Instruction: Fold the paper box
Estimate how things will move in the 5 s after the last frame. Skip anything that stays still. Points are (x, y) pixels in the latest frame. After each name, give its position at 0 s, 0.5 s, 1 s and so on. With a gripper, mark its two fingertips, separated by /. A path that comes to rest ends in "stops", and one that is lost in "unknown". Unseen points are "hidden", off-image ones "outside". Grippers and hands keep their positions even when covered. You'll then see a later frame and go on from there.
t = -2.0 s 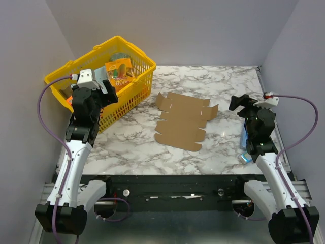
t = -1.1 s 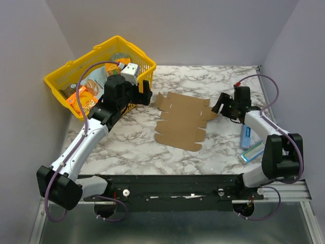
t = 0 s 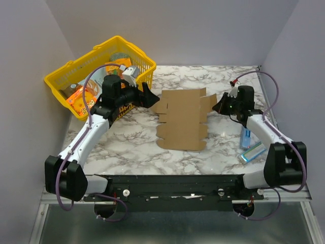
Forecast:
brown cardboard box blank: (183, 117) (188, 101) (186, 99) (182, 97) (180, 101) (179, 104) (180, 107) (181, 111) (182, 117) (184, 125) (182, 132)
robot's left gripper: (147, 94)/(159, 98) (138, 91)/(149, 93) (134, 88)/(145, 90) (133, 87)/(143, 90) (139, 90)/(141, 90) (142, 96)/(142, 96) (147, 104)/(147, 104) (146, 105)/(146, 105) (141, 97)/(148, 107) (128, 86)/(140, 95) (132, 89)/(144, 97)
robot's right gripper: (213, 108)/(213, 108) (219, 96)/(219, 96) (219, 94)/(219, 94) (219, 95)/(219, 95) (218, 97)/(218, 97) (217, 92)/(230, 84) (188, 84)/(196, 70) (185, 93)/(187, 87) (185, 95)/(185, 95) (193, 101)/(193, 101) (194, 111)/(194, 111)

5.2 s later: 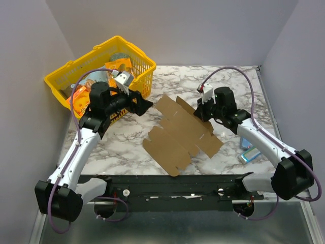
brown cardboard box blank: (182, 135) (180, 134) (179, 133) (178, 134) (178, 136) (176, 135) (174, 137) (174, 137) (174, 138) (175, 139) (177, 140)
robot's left gripper: (140, 94)/(152, 102) (157, 125)/(168, 130) (166, 140)/(172, 142) (169, 139)/(175, 140) (172, 138)/(177, 140) (167, 132)/(176, 136) (156, 118)/(166, 121) (155, 117)/(165, 120) (157, 119)/(166, 121) (162, 121)/(163, 121) (164, 123)/(164, 123)
robot's right gripper: (194, 113)/(194, 113) (193, 113)/(193, 113) (191, 115)/(191, 115) (185, 117)/(185, 117) (181, 122)/(181, 122) (183, 122)/(183, 122) (183, 121)/(183, 121) (186, 119)/(186, 119) (184, 121)/(184, 121) (184, 121)/(184, 121) (190, 120)/(190, 120)

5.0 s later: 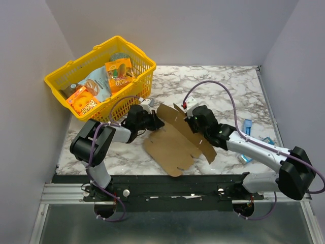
brown cardboard box blank: (177, 140) (178, 141) (179, 141) (180, 141) (181, 142) (180, 142) (179, 142) (176, 143) (174, 144) stops
robot's left gripper: (164, 123)/(164, 123) (164, 126)/(164, 126) (163, 125)/(163, 125) (163, 128)/(163, 128) (165, 127)/(165, 127) (169, 126)/(169, 126) (170, 126)/(170, 126) (167, 124)/(173, 125) (158, 116)/(167, 117) (165, 104)/(175, 105) (169, 109)/(177, 110)
robot's right gripper: (190, 120)/(190, 120) (194, 121)/(194, 121) (195, 120)/(195, 120) (196, 121)/(196, 121) (195, 121)/(195, 121) (190, 123)/(190, 123) (187, 126)/(187, 126) stops

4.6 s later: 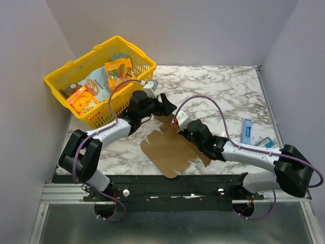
robot's left gripper: (166, 105)/(176, 107) (168, 110)/(176, 111) (166, 115)/(175, 116) (160, 117)/(168, 117) (165, 112)/(170, 112) (167, 110)/(172, 110) (165, 113)/(170, 113) (163, 106)/(173, 107) (173, 99)/(182, 101) (175, 108)/(183, 109) (176, 114)/(184, 114)

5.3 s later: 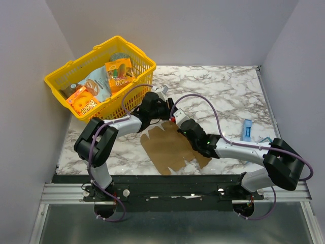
brown cardboard box blank: (172, 143) (170, 149) (171, 150) (172, 150) (172, 150) (176, 152) (180, 145) (180, 136) (180, 138) (180, 141) (182, 142)
robot's left gripper: (177, 114)/(183, 114) (178, 115)/(181, 115) (178, 116)/(180, 116) (176, 118)/(181, 119) (178, 116)/(184, 119) (183, 121)/(184, 122) (181, 115)/(181, 115) (170, 104)/(170, 104) (169, 107)/(169, 107) (173, 111)/(173, 111) (176, 113)/(176, 113)
robot's right gripper: (189, 124)/(189, 124) (185, 126)/(191, 121) (184, 125)/(196, 118) (184, 125)/(195, 119) (184, 125)/(195, 119) (186, 123)/(196, 118) (187, 112)/(199, 109) (182, 106)/(192, 112) (190, 106)/(196, 119) (191, 110)/(195, 123) (196, 112)/(198, 126)

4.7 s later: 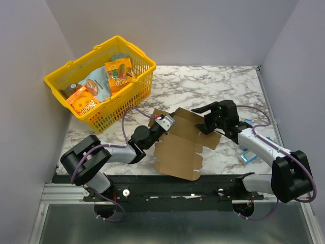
brown cardboard box blank: (182, 142) (183, 143) (191, 143) (194, 135) (195, 130) (198, 128) (198, 131) (198, 132) (199, 132) (200, 132) (203, 132)
robot's left gripper: (175, 113)/(175, 113) (176, 114)/(176, 114) (173, 111)/(178, 116) (171, 105)/(183, 115) (168, 117)/(178, 121) (171, 124)/(180, 125) (174, 121)/(182, 119) (179, 119)/(183, 118) (172, 124)/(180, 123) (171, 135)/(177, 135) (177, 134)/(182, 133)
robot's right gripper: (193, 110)/(196, 124) (196, 114)/(197, 124) (195, 118)/(195, 120) (194, 117)/(194, 117) (193, 112)/(193, 112) (196, 111)/(196, 111) (198, 114)/(198, 114) (199, 114)/(199, 114) (200, 113)/(200, 113) stops

